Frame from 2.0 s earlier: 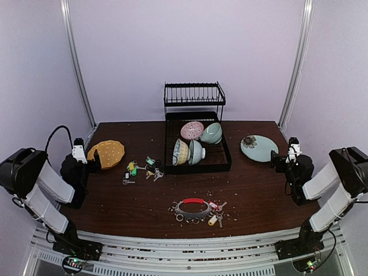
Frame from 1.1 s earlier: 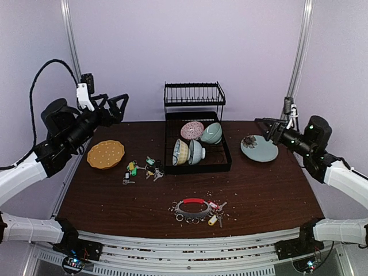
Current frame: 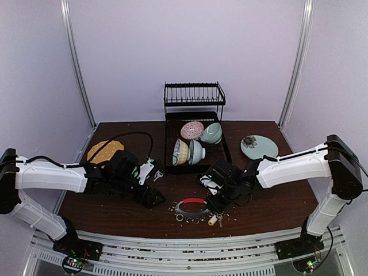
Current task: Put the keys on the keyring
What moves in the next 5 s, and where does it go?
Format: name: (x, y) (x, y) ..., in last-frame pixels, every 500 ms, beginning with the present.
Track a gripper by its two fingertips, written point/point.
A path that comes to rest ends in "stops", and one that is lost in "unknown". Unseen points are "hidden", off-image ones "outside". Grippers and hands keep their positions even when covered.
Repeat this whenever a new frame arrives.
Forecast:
large keyring with red handle: (193, 209) (191, 209) (191, 210) (191, 210) (191, 210) (191, 209) (192, 205) (194, 201) (196, 199) (199, 204) (200, 200)
key with yellow tag: (216, 220) (216, 220) (216, 220) (216, 220) (216, 220) (215, 220) (211, 216) (207, 213) (203, 210) (200, 210) (202, 204)
key with red tag: hidden hidden (215, 206) (215, 206) hidden hidden hidden hidden (200, 193) (198, 200) (203, 199)
left gripper: (165, 200)/(159, 203) (165, 200)/(159, 204) (168, 198)/(161, 202) (168, 198)/(162, 201) (168, 197)/(161, 201) (168, 196)/(162, 201) (170, 188)/(168, 202) (173, 181)/(174, 202) (179, 175)/(182, 201) (197, 175)/(195, 192) (197, 179)/(195, 200)
right gripper: (207, 203)/(214, 212) (209, 204)/(216, 213) (211, 200)/(219, 207) (210, 198)/(218, 205) (210, 204)/(215, 208) (209, 207)/(212, 210) (205, 198)/(207, 201) (200, 188)/(203, 192) (197, 182)/(199, 185) (199, 188)/(201, 191) (199, 189)/(201, 192)

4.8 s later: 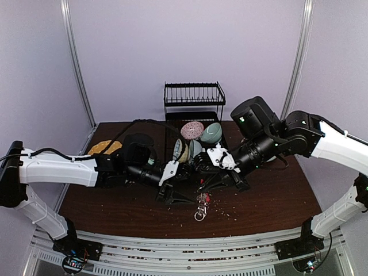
large keyring with red handle: (201, 200) (199, 202) (187, 189) (167, 183) (172, 173) (176, 167) (173, 166) (169, 184) (171, 187) (179, 167) (182, 158)
key with yellow tag: (202, 202) (201, 206) (200, 188) (182, 178) (192, 171) (198, 167) (191, 165) (188, 192) (191, 189) (200, 188) (204, 186)
key with red tag: (206, 198) (198, 200) (197, 187) (180, 182) hidden hidden (189, 163) (191, 186) (192, 186) (204, 183) (208, 180)
left gripper: (195, 178)/(195, 202) (198, 181)/(195, 196) (188, 179)/(186, 187) (169, 180)/(168, 183) (171, 171)/(170, 174) (173, 165)/(172, 168) (172, 164)/(170, 168) (168, 181)/(167, 184) (167, 182)/(166, 186) (162, 166)/(164, 178) (160, 159)/(165, 175)
right gripper: (199, 189)/(201, 192) (199, 189)/(201, 192) (207, 177)/(209, 180) (214, 165)/(222, 171) (201, 163)/(206, 170) (194, 159)/(194, 167) (204, 151)/(198, 164) (188, 156)/(185, 171) (182, 175)/(184, 179) (196, 160)/(198, 164) (201, 153)/(202, 157)

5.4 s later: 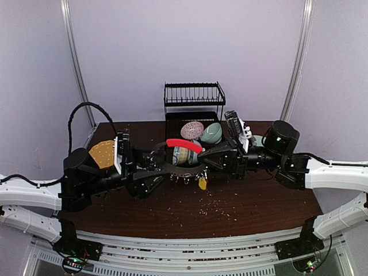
large keyring with red handle: (181, 160) (180, 165) (180, 170) (183, 173) (191, 183) (191, 185) (201, 189) (199, 183) (198, 179) stops
key with yellow tag: (202, 183) (202, 189) (203, 192) (204, 189) (211, 199) (212, 200) (219, 204) stops
key with red tag: (205, 178) (206, 185) (207, 188) (208, 186) (216, 197) (216, 195) (224, 199) stops
left gripper: (162, 159)/(169, 174) (164, 157)/(166, 165) (166, 158)/(165, 163) (169, 166)/(168, 170) (177, 174)/(176, 177) (179, 176)/(178, 180) (162, 172)/(164, 185) (163, 171)/(165, 179) (168, 171)/(170, 178) (172, 171)/(174, 178) (174, 171)/(175, 176)
right gripper: (198, 155)/(199, 159) (197, 159)/(197, 163) (197, 163)/(197, 167) (198, 162)/(199, 170) (185, 158)/(186, 174) (184, 175)/(183, 180) (195, 181)/(195, 185) (194, 174)/(194, 177) (193, 170)/(193, 174) stops

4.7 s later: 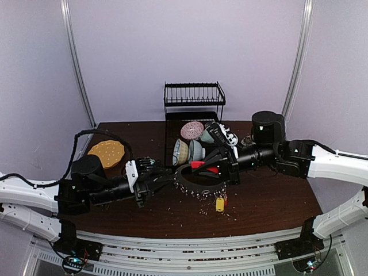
large keyring with red handle: (201, 179) (201, 177) (200, 177) (201, 178) (201, 179) (201, 179) (202, 181) (202, 186) stops
left gripper: (173, 171)/(175, 178) (174, 171)/(174, 175) (176, 167)/(176, 171) (175, 166)/(177, 170) (175, 168)/(178, 173) (176, 170)/(177, 174) (176, 173)/(176, 175) (170, 177)/(172, 184) (168, 178)/(173, 188) (171, 180)/(178, 192) (169, 179)/(176, 198)
right gripper: (194, 169)/(194, 173) (194, 168)/(194, 172) (193, 168)/(194, 172) (194, 169)/(194, 172) (194, 170)/(194, 174) (194, 170)/(194, 174) (194, 172)/(195, 176) (194, 178)/(195, 181) stops

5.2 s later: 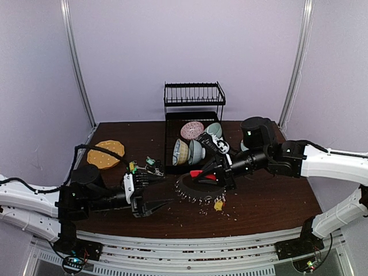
left gripper: (167, 178)/(175, 200) (171, 172)/(175, 186) (176, 170)/(178, 175) (176, 173)/(178, 178) (174, 175)/(177, 180) (175, 177)/(177, 183) (176, 178)/(178, 183) (178, 178)/(179, 183) (175, 175)/(177, 181) stops

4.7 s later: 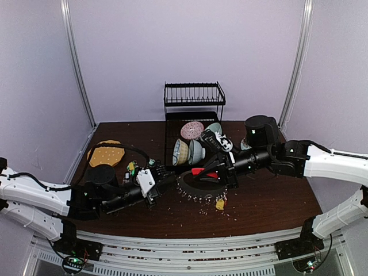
left gripper: (175, 174)/(177, 180) (178, 176)/(179, 180) (174, 173)/(175, 175) (172, 180)/(174, 186) (173, 179)/(177, 189) (175, 180)/(180, 189) (176, 177)/(179, 183) (177, 177)/(180, 181) (176, 174)/(179, 183) (178, 180)/(180, 185) (179, 181)/(180, 184)

